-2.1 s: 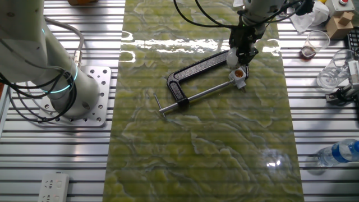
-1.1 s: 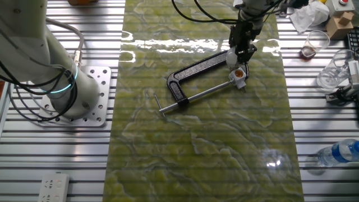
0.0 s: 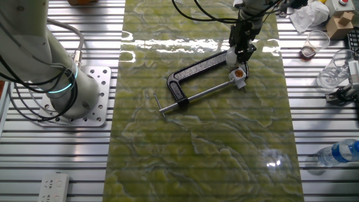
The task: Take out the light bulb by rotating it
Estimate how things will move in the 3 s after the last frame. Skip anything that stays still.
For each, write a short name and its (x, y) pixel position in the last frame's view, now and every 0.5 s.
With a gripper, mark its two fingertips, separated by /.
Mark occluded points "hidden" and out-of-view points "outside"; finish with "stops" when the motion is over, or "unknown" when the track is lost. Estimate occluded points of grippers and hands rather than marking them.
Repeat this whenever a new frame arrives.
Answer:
white light bulb: (232, 58) (232, 58) (227, 58) (222, 59) (219, 64) (216, 71) (214, 76)
gripper: (232, 55)/(237, 64) (232, 55)/(237, 65) (232, 55)/(237, 65) (231, 53)/(238, 66) (231, 53)/(238, 66) (234, 55)/(237, 62) (236, 54)/(236, 54)

